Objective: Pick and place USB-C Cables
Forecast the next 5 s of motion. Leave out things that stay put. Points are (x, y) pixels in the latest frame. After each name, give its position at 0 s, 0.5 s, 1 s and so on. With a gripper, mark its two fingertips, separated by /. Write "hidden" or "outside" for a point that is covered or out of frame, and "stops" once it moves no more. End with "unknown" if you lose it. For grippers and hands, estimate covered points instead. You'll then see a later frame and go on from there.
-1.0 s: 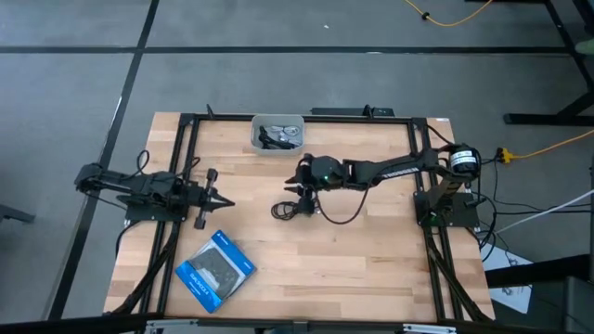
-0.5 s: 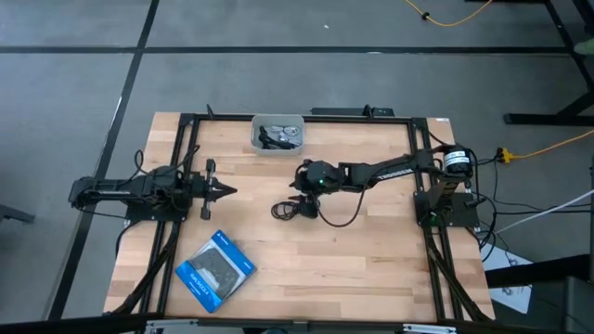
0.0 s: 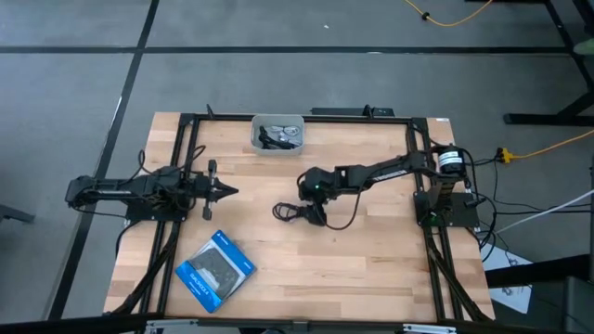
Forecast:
coiled black USB-C cable: (286, 212) (277, 204) (269, 197) (265, 167) (265, 122) (268, 125) (270, 129) stops
robot's right gripper: (302, 212)/(302, 200) (308, 220)/(307, 210) (295, 212)/(295, 210) (274, 167)/(274, 164) (282, 134)/(283, 132) (280, 128)/(283, 120) (280, 129)/(286, 117) (299, 147)/(308, 137) (317, 176)/(321, 162) (349, 201)/(350, 186) (362, 208)/(358, 194)

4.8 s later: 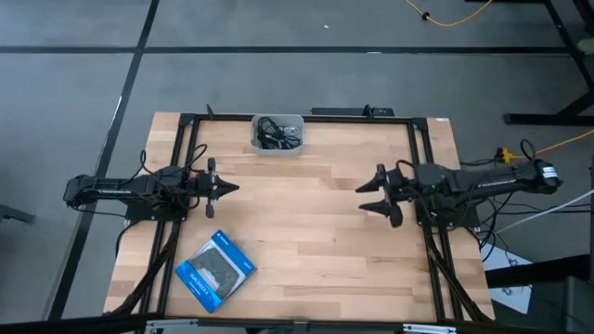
robot's right gripper: (359, 206)/(355, 191) (361, 206)/(359, 192) (360, 201)/(359, 187) (360, 203)/(359, 188) (361, 205)/(360, 191) (366, 204)/(364, 190) (370, 206)/(368, 190) (372, 209)/(368, 195) (377, 206)/(372, 192) stops

